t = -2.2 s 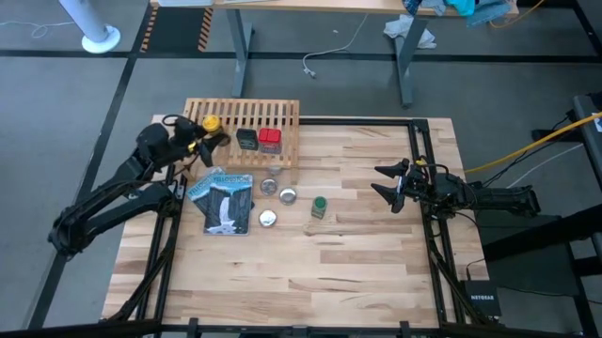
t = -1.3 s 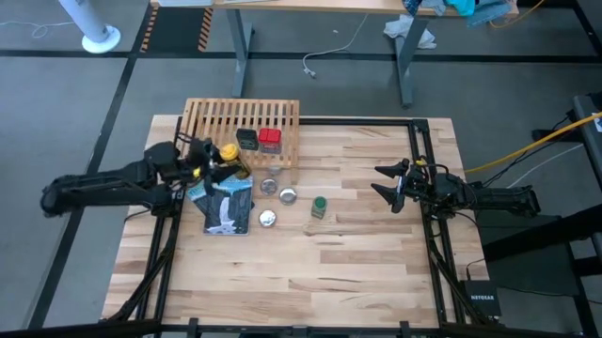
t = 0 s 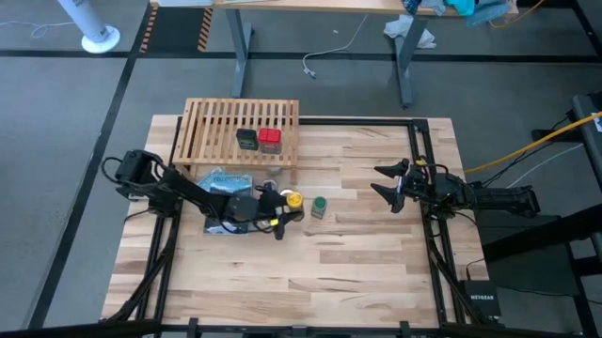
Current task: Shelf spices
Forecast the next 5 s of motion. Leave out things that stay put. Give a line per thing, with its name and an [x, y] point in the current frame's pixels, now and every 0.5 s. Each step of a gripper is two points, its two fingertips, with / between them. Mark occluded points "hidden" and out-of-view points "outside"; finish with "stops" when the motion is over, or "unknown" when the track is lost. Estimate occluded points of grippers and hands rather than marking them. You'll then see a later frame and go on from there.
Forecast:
robot's left gripper: [299, 202]/[302, 212] [301, 202]/[304, 211] [304, 202]/[308, 211] [303, 198]/[310, 212] [305, 195]/[313, 214] [298, 183]/[306, 205] [270, 159]/[282, 182] [230, 140]/[247, 160] [221, 129]/[238, 147] [230, 125]/[242, 144] [244, 126]/[252, 145]

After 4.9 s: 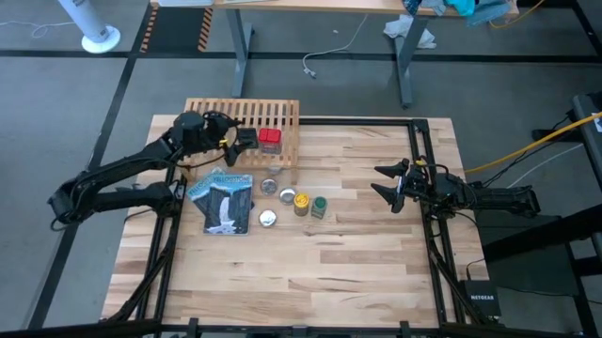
black spice tin: [247, 139] [247, 137] [242, 134] [234, 139] [242, 162] [267, 188] [293, 215] [301, 225] [301, 230] stops
robot's left gripper: [241, 124]/[251, 143] [247, 127]/[253, 140] [248, 131]/[250, 136] [235, 135]/[236, 141] [245, 157]/[245, 163] [274, 189]/[275, 195] [297, 210]/[298, 216] [307, 223]/[308, 228] [306, 228]/[307, 233] [309, 225]/[310, 231] [308, 223]/[311, 235]

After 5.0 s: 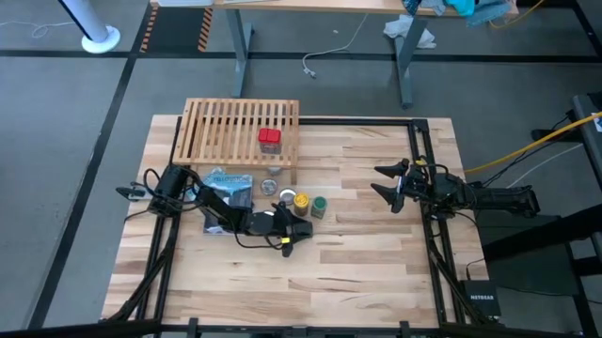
robot's left gripper: [308, 223]/[311, 235] [310, 221]/[313, 239] [313, 218]/[314, 240] [306, 203]/[306, 229] [277, 165]/[284, 192] [255, 140]/[265, 164] [221, 134]/[234, 155] [200, 133]/[212, 153] stops
robot's right gripper: [371, 184]/[375, 169] [371, 184]/[375, 169] [371, 184]/[375, 169] [371, 182]/[376, 167] [378, 179]/[379, 163] [340, 174]/[347, 153] [293, 152]/[299, 132] [281, 146]/[286, 128] [271, 148]/[275, 131] [269, 145]/[271, 135] [268, 145]/[269, 134]

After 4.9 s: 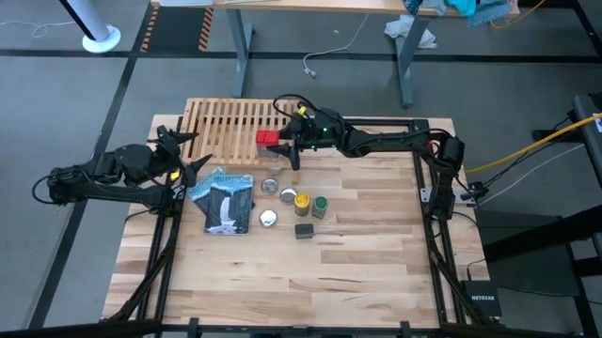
red-lidded spice tin: [268, 144] [288, 140] [317, 150] [346, 160] [346, 182] [345, 192] [339, 198] [336, 204] [338, 210] stops
robot's left gripper: [199, 135]/[212, 155] [185, 135]/[197, 154] [182, 140]/[191, 160] stops
robot's right gripper: [267, 146]/[268, 136] [289, 142]/[289, 130] [314, 152]/[314, 140] [346, 162]/[348, 151] [345, 185]/[347, 175] [343, 194]/[347, 186] [335, 204]/[339, 195] [336, 211]/[340, 201] [339, 219]/[342, 209] stops

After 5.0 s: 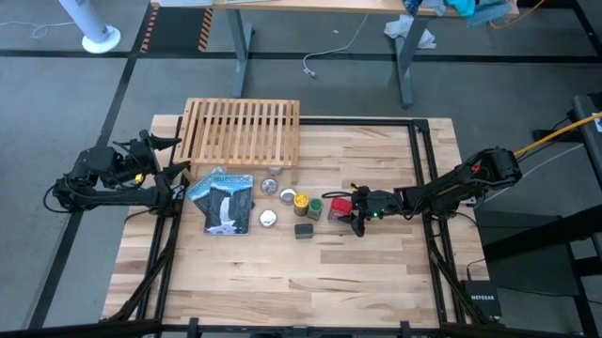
red-lidded spice tin: [340, 210] [340, 203] [340, 200] stops
robot's right gripper: [339, 218]/[343, 209] [339, 207]/[345, 198] [337, 207]/[342, 197] [339, 205]/[344, 195] [339, 205]/[344, 195] [340, 200]/[346, 189] [338, 202]/[344, 191] [337, 212]/[345, 194] [338, 204]/[348, 187] [339, 199]/[348, 181] [336, 198]/[343, 179]

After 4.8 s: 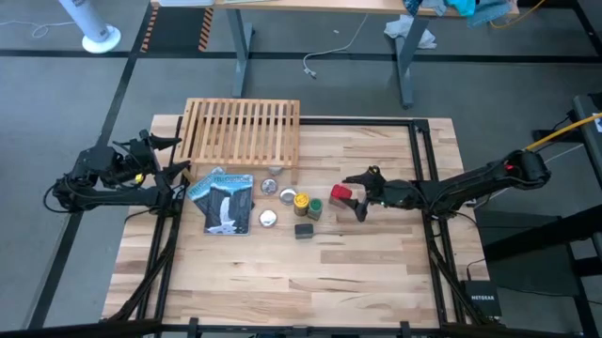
green-lidded spice jar: [315, 208] [315, 208] [315, 208] [315, 208] [316, 207] [318, 205] [322, 198] [319, 168] [304, 124] [270, 103] [245, 109]
robot's right gripper: [338, 197]/[347, 179] [326, 203]/[333, 183] [312, 215]/[317, 195] [310, 215]/[316, 195] [311, 212]/[318, 194] [313, 208]/[317, 198] [320, 199]/[324, 189] [317, 173]/[322, 162] [305, 117]/[309, 104] [266, 103]/[267, 89] [241, 111]/[241, 98]

